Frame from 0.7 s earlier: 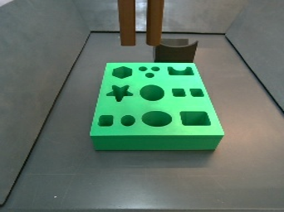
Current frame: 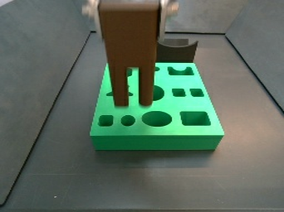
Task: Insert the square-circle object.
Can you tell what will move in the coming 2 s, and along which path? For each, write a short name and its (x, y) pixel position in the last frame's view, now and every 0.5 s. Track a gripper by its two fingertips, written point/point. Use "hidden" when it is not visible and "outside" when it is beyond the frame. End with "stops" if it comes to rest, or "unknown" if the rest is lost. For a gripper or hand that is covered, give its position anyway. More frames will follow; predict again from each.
brown square-circle peg: (131, 50) (122, 77) (110, 85) (104, 98) (106, 105)
green shape board: (154, 104) (154, 104) (151, 105) (148, 106) (149, 107)
robot gripper: (101, 40)/(161, 42) (95, 68)/(150, 69) (84, 75)/(136, 76) (80, 90)/(129, 91) (83, 97)/(130, 98)

